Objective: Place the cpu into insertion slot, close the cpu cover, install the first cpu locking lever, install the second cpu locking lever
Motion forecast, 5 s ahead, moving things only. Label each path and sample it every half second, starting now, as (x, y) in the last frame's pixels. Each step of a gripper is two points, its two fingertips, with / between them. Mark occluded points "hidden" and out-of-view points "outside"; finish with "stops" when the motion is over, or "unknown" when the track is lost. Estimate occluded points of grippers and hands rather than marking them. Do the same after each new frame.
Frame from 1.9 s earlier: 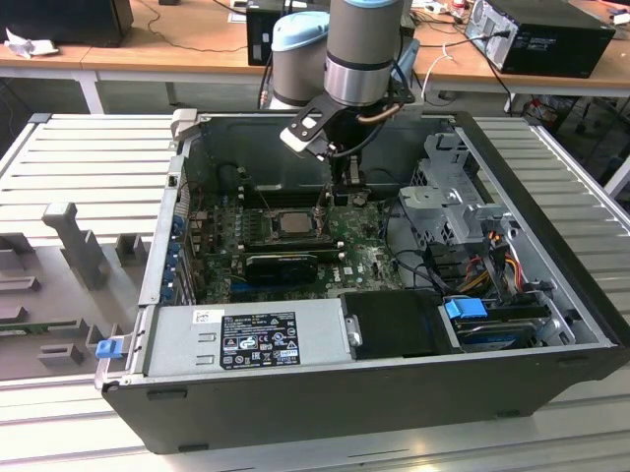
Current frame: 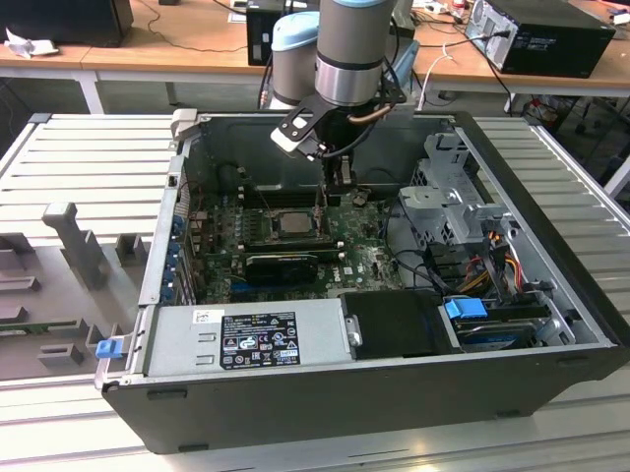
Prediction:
metal CPU socket cover: (319, 208) (317, 208) (308, 214) (296, 222) stops
gripper: (332, 206)/(332, 206) (330, 206)/(330, 206) (327, 206)/(327, 206) (324, 206)/(324, 206) (321, 208)/(321, 208) (311, 214)/(311, 214) (299, 216)/(299, 216) (295, 217)/(295, 216) (294, 216)/(294, 216) (294, 210)/(294, 209) (294, 203)/(294, 203)

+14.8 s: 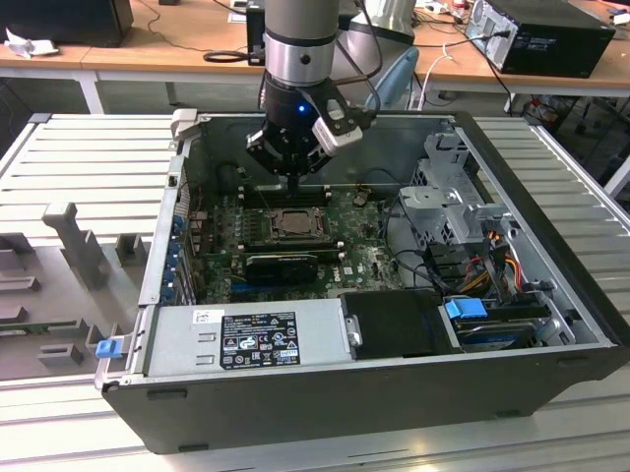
gripper: (292, 196)/(292, 196) (289, 196)/(289, 196) (286, 196)/(286, 196) (284, 196)/(284, 196) (283, 196)/(282, 196) (282, 196)/(281, 196) (280, 196)/(279, 196) (277, 196)/(277, 196) (274, 196)/(273, 196) (271, 196)/(270, 196) (267, 197)/(266, 197)

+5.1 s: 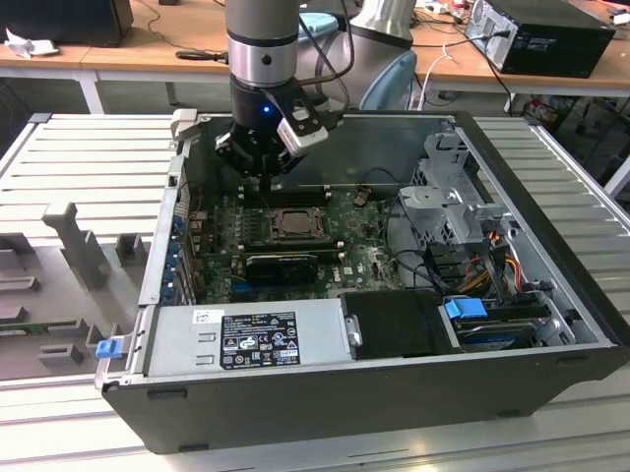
gripper: (265, 197)/(264, 197) (253, 198)/(253, 198) (246, 199)/(246, 199) (242, 199)/(242, 199) (239, 199)/(239, 199) (238, 199)/(237, 199) (240, 197)/(240, 197) (242, 195)/(241, 195) stops

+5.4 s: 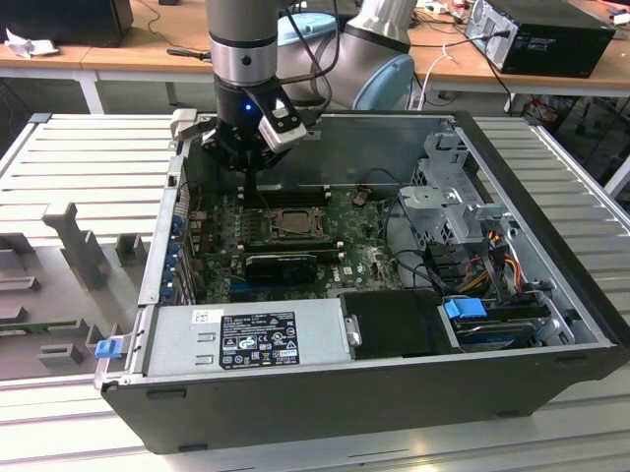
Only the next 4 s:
thin metal CPU locking lever: (262, 198) (262, 197) (262, 197) (263, 197) (265, 196) (267, 194) (269, 194) (271, 194) (285, 199)
gripper: (250, 191)/(250, 191) (250, 191)/(249, 191) (245, 190)/(245, 190) (248, 188)/(248, 188) (253, 188)/(252, 188) (257, 188)/(256, 188) (263, 188)/(263, 188) stops

